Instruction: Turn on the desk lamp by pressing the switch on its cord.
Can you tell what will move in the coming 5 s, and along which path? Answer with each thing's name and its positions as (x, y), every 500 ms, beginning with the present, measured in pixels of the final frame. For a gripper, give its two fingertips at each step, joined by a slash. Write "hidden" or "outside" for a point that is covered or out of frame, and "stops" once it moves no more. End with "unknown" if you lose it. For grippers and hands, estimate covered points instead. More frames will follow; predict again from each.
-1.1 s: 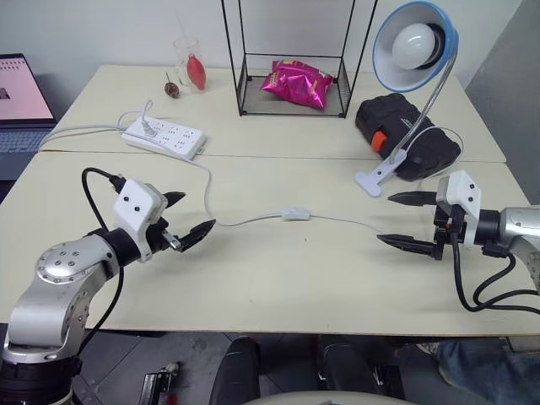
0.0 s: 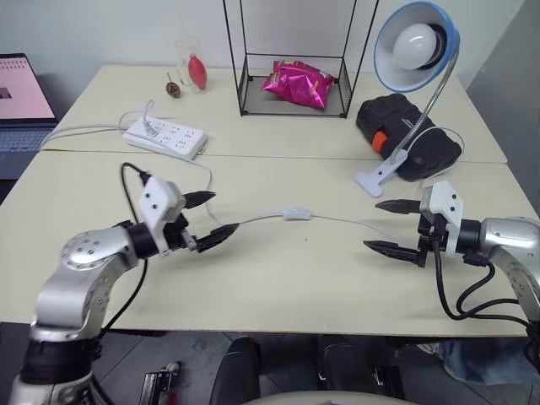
white inline cord switch: (296, 214) (296, 214) (296, 214) (297, 214) (299, 213) (300, 209) (301, 205) (302, 203) (303, 200) (303, 202) (299, 213)
left gripper: (216, 194)/(240, 224) (268, 195)/(281, 222) (283, 202)/(293, 225) (289, 207)/(296, 225) (293, 209)/(298, 221) (295, 205)/(300, 218) (296, 201)/(301, 214) (297, 199)/(302, 212) (297, 197)/(301, 211) (296, 199)/(301, 213) (293, 210)/(297, 224)
right gripper: (375, 205)/(363, 242) (364, 214)/(350, 249) (360, 218)/(344, 253) (358, 216)/(342, 251) (355, 215)/(338, 246) (333, 212)/(321, 226) (310, 210)/(304, 206) (301, 208)/(296, 197) (299, 206)/(297, 198) (303, 205)/(301, 203) (327, 207)/(319, 222)

